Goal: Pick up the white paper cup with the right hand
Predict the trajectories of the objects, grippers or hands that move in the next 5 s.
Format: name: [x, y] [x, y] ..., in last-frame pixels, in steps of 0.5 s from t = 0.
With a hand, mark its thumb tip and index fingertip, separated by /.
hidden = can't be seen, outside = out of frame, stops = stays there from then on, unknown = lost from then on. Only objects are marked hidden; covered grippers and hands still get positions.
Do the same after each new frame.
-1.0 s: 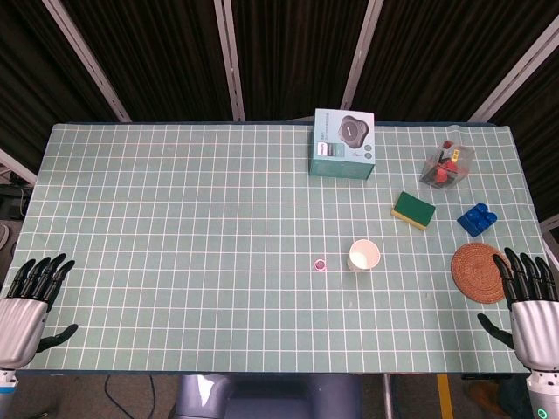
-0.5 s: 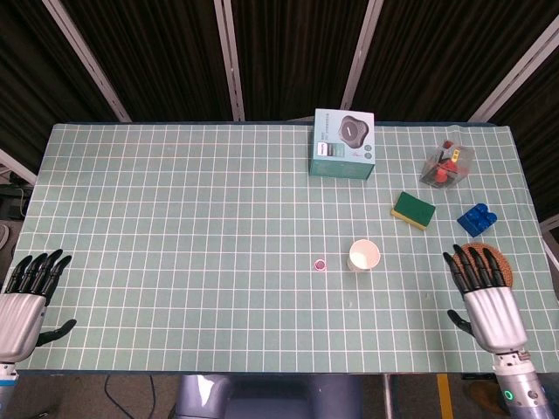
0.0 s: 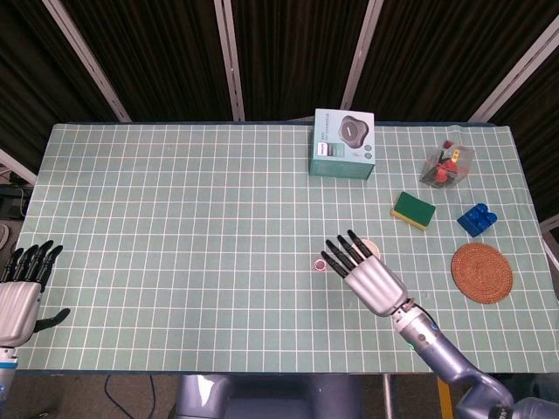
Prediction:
white paper cup: [363, 256] [363, 256] [368, 254] [369, 252] [358, 256] [351, 266] [355, 276] [359, 283] stops
right robot hand: [344, 288]/[321, 252] [339, 274]/[308, 253] [351, 271]/[327, 247] [357, 267]/[337, 242] [354, 269]/[335, 240] [350, 279]/[332, 242] [350, 290]/[325, 249] [352, 296]/[325, 267] [355, 298]/[330, 277] [353, 295]/[328, 272] [351, 295]/[325, 277]

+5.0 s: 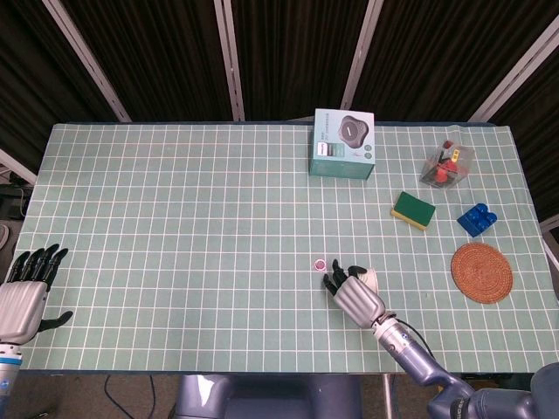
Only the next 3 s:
white paper cup: [361, 282] [359, 279] [333, 254] [317, 245] [315, 247] [317, 253] [317, 257]
right robot hand: [351, 295]/[325, 277] [349, 292]/[325, 269] [328, 267]/[314, 235] [311, 258]/[302, 223] [310, 257]/[301, 224] [312, 263]/[301, 224] [314, 271]/[301, 228]

